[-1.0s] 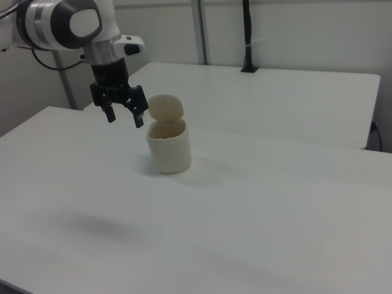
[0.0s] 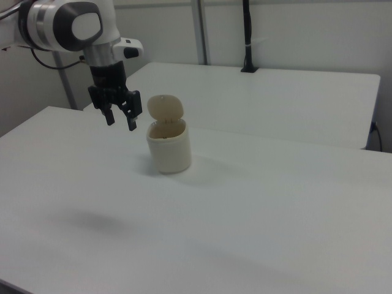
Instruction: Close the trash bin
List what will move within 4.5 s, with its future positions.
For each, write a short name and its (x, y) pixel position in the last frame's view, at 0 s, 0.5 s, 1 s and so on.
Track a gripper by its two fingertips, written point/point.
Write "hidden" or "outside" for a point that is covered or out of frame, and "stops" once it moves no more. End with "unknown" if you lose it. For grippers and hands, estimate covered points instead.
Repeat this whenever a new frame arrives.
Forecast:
cream trash bin lid: (165, 108) (165, 108) (165, 108) (165, 110) (165, 113) (166, 123) (166, 127) stops
gripper: (134, 129)/(113, 124) (144, 105)/(144, 105) (155, 80)/(154, 80) (163, 84)/(162, 84) (166, 100)/(166, 100) (163, 122)/(163, 122) (163, 134)/(163, 134) (163, 132)/(162, 132) (140, 125)/(134, 124) (137, 122)/(111, 119)

